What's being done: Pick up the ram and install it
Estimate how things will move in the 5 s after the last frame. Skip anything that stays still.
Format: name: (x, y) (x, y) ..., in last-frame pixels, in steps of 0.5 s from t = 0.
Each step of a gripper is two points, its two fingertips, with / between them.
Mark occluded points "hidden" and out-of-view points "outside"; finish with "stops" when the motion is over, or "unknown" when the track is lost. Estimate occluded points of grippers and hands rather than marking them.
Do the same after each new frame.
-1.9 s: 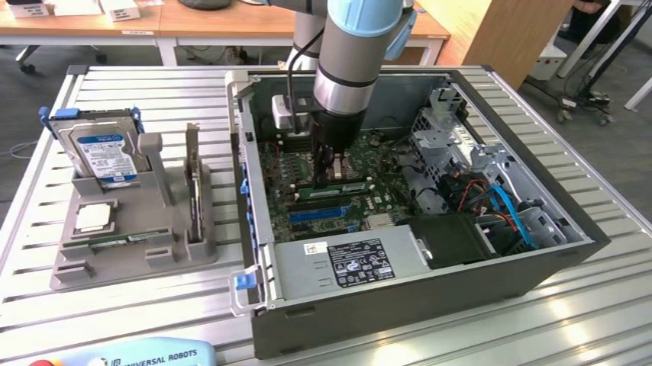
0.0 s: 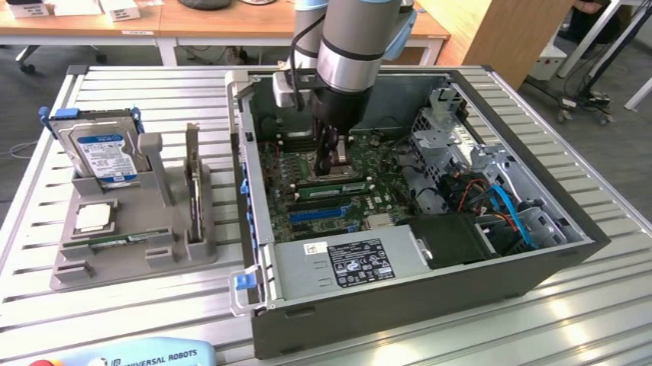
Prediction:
gripper: (321, 173)/(321, 173) (321, 172)/(321, 172) (323, 172)/(323, 172) (330, 171)/(330, 171) (341, 170)/(341, 170) stops

